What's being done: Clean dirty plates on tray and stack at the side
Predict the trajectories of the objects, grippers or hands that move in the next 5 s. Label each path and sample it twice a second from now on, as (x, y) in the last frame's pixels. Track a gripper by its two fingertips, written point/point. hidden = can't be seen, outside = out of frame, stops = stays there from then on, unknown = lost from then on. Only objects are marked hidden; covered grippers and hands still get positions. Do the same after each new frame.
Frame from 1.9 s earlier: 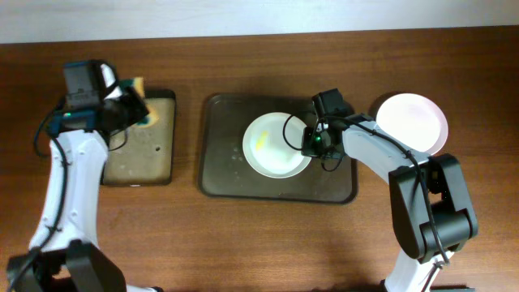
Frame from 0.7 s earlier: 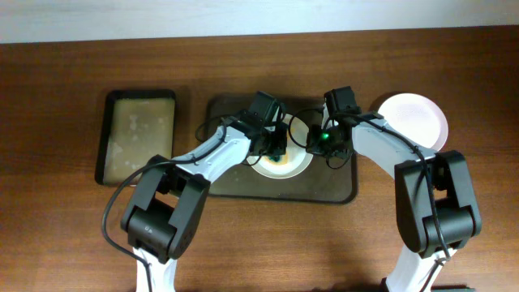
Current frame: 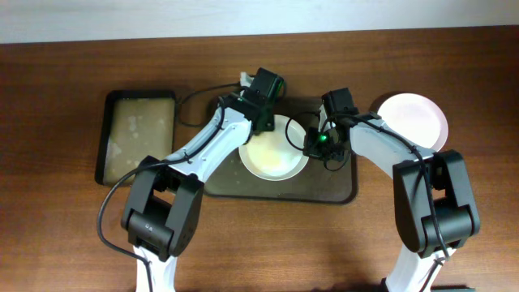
green and yellow sponge: hidden (255, 143) (205, 107) (176, 119) (146, 131) (140, 134) stops
white plate: (273, 148) (274, 148) (272, 151) (278, 149) (283, 148) hidden (305, 109) (344, 105) (394, 100) (400, 106) (403, 110)
robot's left gripper: (250, 115)/(250, 115) (250, 135)/(250, 135) (195, 99)/(195, 99) (144, 126)/(146, 124) (111, 120)/(145, 96) (106, 114)/(141, 89) stops
robot's right gripper: (307, 152)/(308, 152) (307, 153)/(308, 153) (305, 155)/(306, 155) (306, 156)/(306, 156) (313, 160)/(313, 160) (322, 117)/(322, 117) (324, 93)/(325, 93) (328, 108)/(328, 108) (425, 103)/(425, 103) (439, 124)/(441, 125) (416, 121)/(416, 121)

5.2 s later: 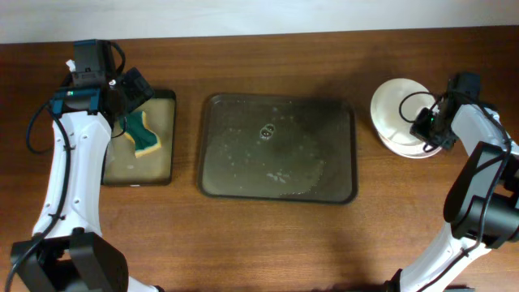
white plate: (404, 112) (406, 116) (408, 120) stops
robot's left gripper: (107, 114)/(142, 89) (107, 114)/(142, 89) (107, 114)/(142, 89) (107, 114)/(142, 89) (107, 114)/(142, 89) (107, 114)/(142, 89) (107, 114)/(142, 89) (107, 114)/(142, 89) (107, 114)/(142, 89) (107, 116)/(142, 91) (107, 143)/(145, 122)
robot's right gripper: (421, 136)/(422, 137) (442, 134)/(442, 135) (365, 168)/(398, 175) (345, 190)/(386, 192) (351, 180)/(392, 174) (365, 182)/(407, 177) (355, 180)/(395, 172) stops

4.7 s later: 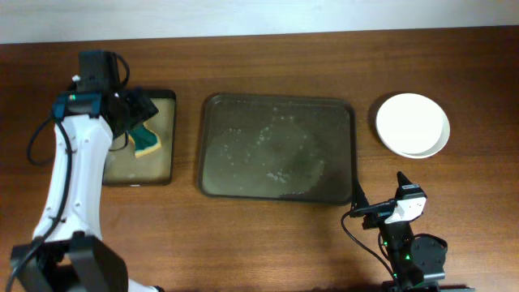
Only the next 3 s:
robot's left gripper: (110, 135)/(145, 110) (109, 167)/(153, 155) (118, 179)/(163, 173) (125, 188)/(168, 182) stops

